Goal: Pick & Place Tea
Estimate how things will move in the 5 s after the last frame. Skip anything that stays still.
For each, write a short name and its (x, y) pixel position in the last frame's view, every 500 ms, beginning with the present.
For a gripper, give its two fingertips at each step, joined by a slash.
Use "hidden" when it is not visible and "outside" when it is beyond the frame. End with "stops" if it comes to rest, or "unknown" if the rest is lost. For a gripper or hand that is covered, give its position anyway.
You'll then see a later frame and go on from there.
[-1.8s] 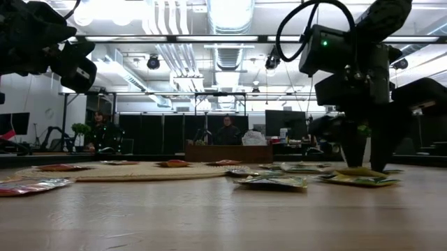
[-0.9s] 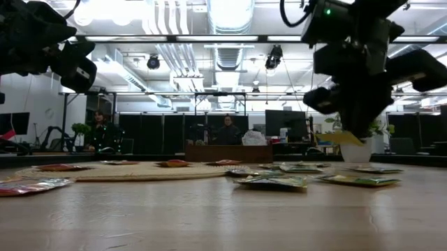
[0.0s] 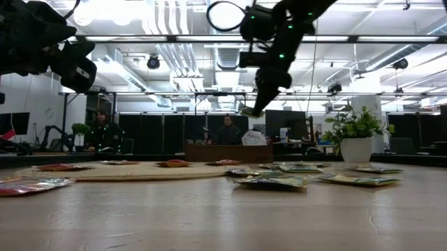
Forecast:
yellow tea packet: (250, 112) (242, 122) (231, 130) (229, 136) (229, 142) (228, 144) (228, 146) (228, 148) hidden hidden hidden
robot's right gripper: (255, 115)/(255, 115) (244, 120)/(244, 120) (233, 131)/(233, 131) (230, 143)/(230, 143) (231, 143)/(231, 142) (233, 146)/(233, 145) (230, 147)/(232, 144) (228, 146)/(230, 141) (230, 141)/(233, 135) (233, 138)/(235, 134) (237, 112)/(239, 112)

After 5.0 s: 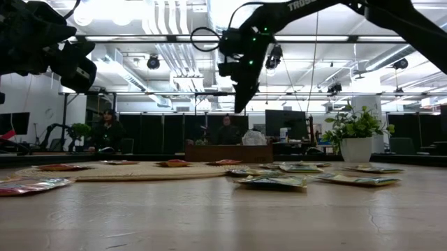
yellow tea packet: (358, 181) (358, 181) (358, 181) (358, 181) (358, 181) (356, 179) (348, 176) (337, 171) (326, 166) (300, 146) (270, 123)
robot's right gripper: (236, 113)/(238, 113) (261, 99)/(261, 102) (300, 88)/(295, 95) (329, 88)/(312, 97) (365, 90)/(328, 109) (398, 137)/(334, 144) (399, 198)/(338, 196) (367, 197)/(348, 195) (345, 178)/(344, 178) (309, 134)/(308, 134) (274, 121)/(274, 121)

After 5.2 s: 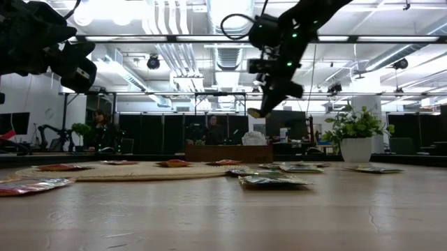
yellow tea packet: (258, 114) (249, 123) (239, 133) (231, 141) (231, 143) (230, 145) stops
robot's right gripper: (261, 116)/(261, 116) (236, 122)/(236, 122) (231, 139)/(231, 139) (233, 142)/(233, 142) (233, 145)/(232, 141) (235, 147)/(234, 140) (235, 138)/(234, 133) (230, 147)/(229, 141) (235, 153)/(233, 145) (227, 135)/(228, 129) (243, 117)/(244, 118)

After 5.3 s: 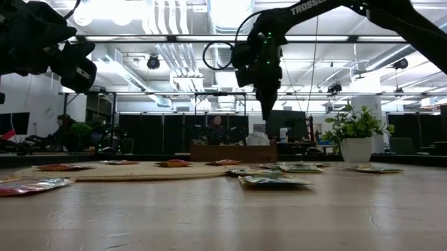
yellow tea packet: (374, 170) (374, 170) (374, 170) (372, 170) (368, 168) (354, 167) (340, 155) (315, 140) (281, 133) (247, 127) (233, 130)
robot's right gripper: (264, 113)/(264, 120) (300, 91)/(292, 101) (363, 108)/(343, 119) (384, 140)/(353, 143) (397, 172)/(363, 173) (374, 181)/(351, 180) (357, 170)/(356, 170) (317, 138)/(316, 138) (272, 121)/(272, 120) (241, 123)/(242, 123) (231, 133)/(231, 133)

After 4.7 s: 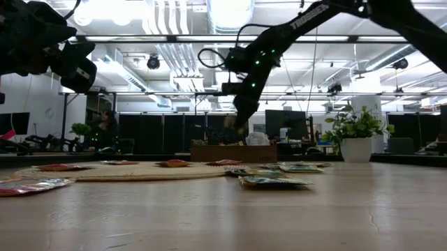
yellow tea packet: (234, 124) (233, 134) (233, 137) (233, 142) stops
robot's right gripper: (236, 129)/(236, 129) (234, 136)/(234, 136) (239, 141)/(238, 139) (238, 142)/(238, 138) (240, 141)/(239, 135) (234, 137)/(233, 133) (238, 149)/(237, 143) (241, 150)/(240, 142) (236, 132)/(236, 127) (242, 107)/(243, 113) (256, 100)/(253, 110)

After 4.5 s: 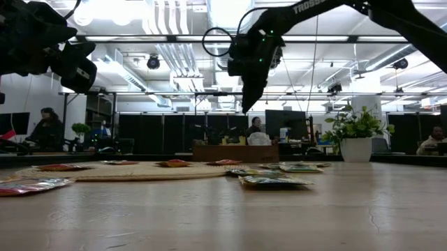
yellow tea packet: (275, 167) (275, 167) (275, 167) (275, 167) (275, 167) (275, 167) (275, 165) (263, 148) (246, 127) (242, 129) (237, 132)
robot's right gripper: (242, 107)/(243, 113) (256, 100)/(253, 110) (282, 95)/(269, 105) (290, 111)/(275, 114) (282, 151)/(272, 152) (285, 176)/(277, 177) (273, 165)/(270, 165) (264, 149)/(264, 149) (239, 108)/(239, 108) (239, 114)/(239, 114) (236, 117)/(236, 117)

